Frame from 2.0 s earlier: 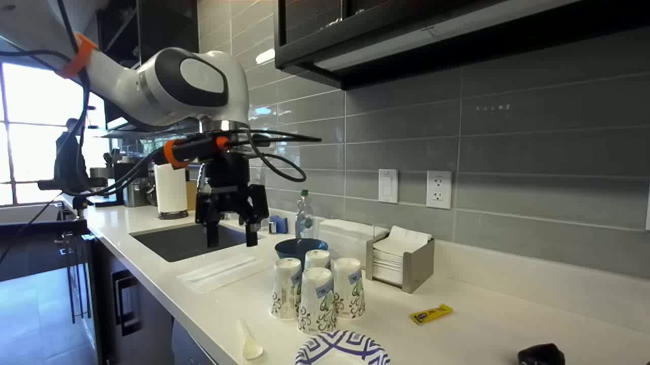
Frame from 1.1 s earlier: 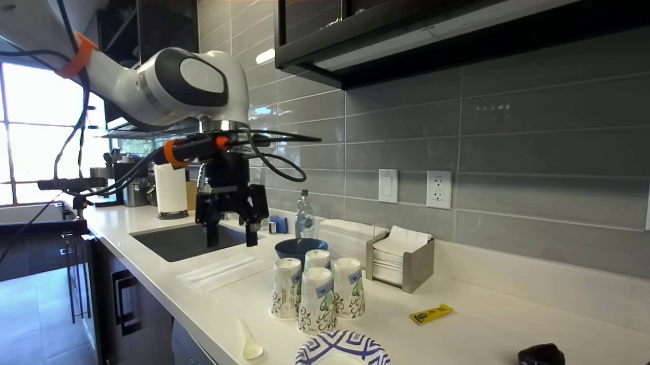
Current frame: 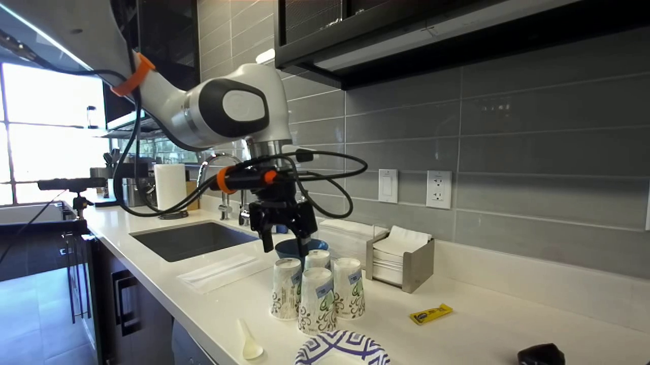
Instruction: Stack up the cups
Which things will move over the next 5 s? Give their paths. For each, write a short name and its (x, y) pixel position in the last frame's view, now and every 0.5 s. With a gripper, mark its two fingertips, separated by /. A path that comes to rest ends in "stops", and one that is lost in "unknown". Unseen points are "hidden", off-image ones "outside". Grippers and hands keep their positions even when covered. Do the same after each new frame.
white patterned paper cup: (318, 301) (318, 301) (318, 302) (319, 302) (319, 303) (317, 274) (305, 236) (290, 228) (287, 232) (286, 238) (286, 243)
gripper: (303, 255)/(271, 251) (318, 267)/(286, 262) (328, 271)/(296, 266) (329, 277)/(304, 273) (331, 279)/(309, 275) (331, 248)/(308, 249) (314, 205)/(291, 210) (300, 201)/(279, 204) (296, 209)/(275, 211) (298, 215)/(277, 216) (299, 219)/(277, 220)

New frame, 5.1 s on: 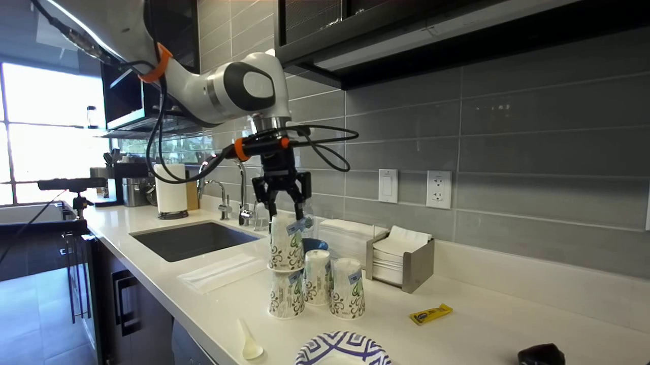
white patterned paper cup: (286, 243) (286, 257) (286, 271) (286, 284) stops
white patterned paper cup: (318, 278) (318, 278) (318, 278) (318, 278) (318, 278) (318, 278) (318, 278) (318, 278) (322, 277) (334, 273) (345, 253)
gripper: (300, 219)/(276, 219) (304, 215)/(272, 216) (308, 214)/(276, 216) (308, 220)/(278, 219) (315, 238)/(288, 234) (320, 247)/(293, 242) (324, 252)/(296, 246) (326, 257)/(300, 251) (324, 257)/(312, 254) (324, 252)/(324, 252) (332, 234)/(331, 234)

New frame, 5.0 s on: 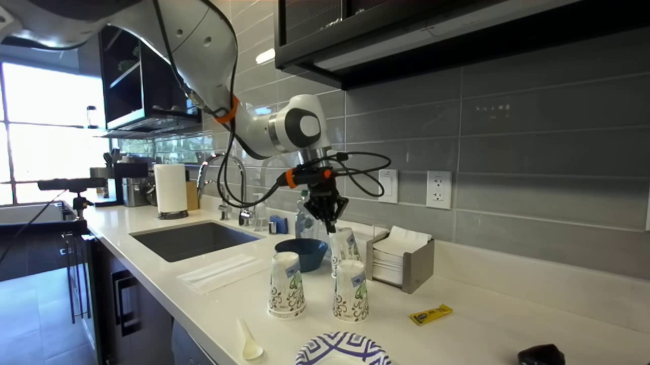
white patterned paper cup: (345, 253) (348, 239) (351, 224) (352, 242) (349, 246) (351, 280) (351, 288) stops
gripper: (332, 234)/(331, 234) (333, 201)/(333, 202) (336, 203)/(336, 203) (338, 217)/(338, 217) (336, 220)/(335, 220) (339, 226)/(327, 224) (325, 235)/(299, 231) (304, 250)/(277, 243) (296, 263)/(270, 255) (294, 272)/(270, 264) (294, 270)/(275, 263)

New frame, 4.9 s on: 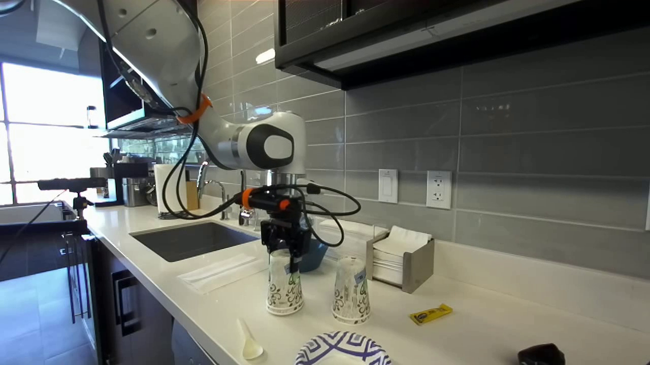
white patterned paper cup: (284, 280) (294, 254) (309, 224) (322, 225) (336, 225) (343, 230) (343, 240) (343, 249) (332, 252) (328, 268) (328, 268)
white patterned paper cup: (284, 285) (295, 259) (310, 229) (323, 230) (337, 230) (344, 235) (344, 245) (343, 255) (332, 257) (328, 273) (328, 273)
white patterned paper cup: (351, 288) (351, 288) (351, 288) (351, 288) (351, 288) (350, 287) (347, 286) (345, 284) (333, 279) (328, 277) (328, 277)
white patterned paper cup: (351, 293) (351, 293) (351, 293) (351, 293) (351, 293) (350, 292) (347, 291) (345, 289) (333, 283) (328, 281) (328, 281)
gripper: (293, 271)/(275, 265) (302, 244)/(283, 240) (318, 209)/(298, 208) (337, 200)/(315, 200) (349, 209)/(326, 208) (354, 216)/(332, 215) (358, 223)/(335, 222) (355, 239)/(332, 236) (341, 240)/(320, 237) (336, 231)/(307, 227) (329, 210)/(299, 208)

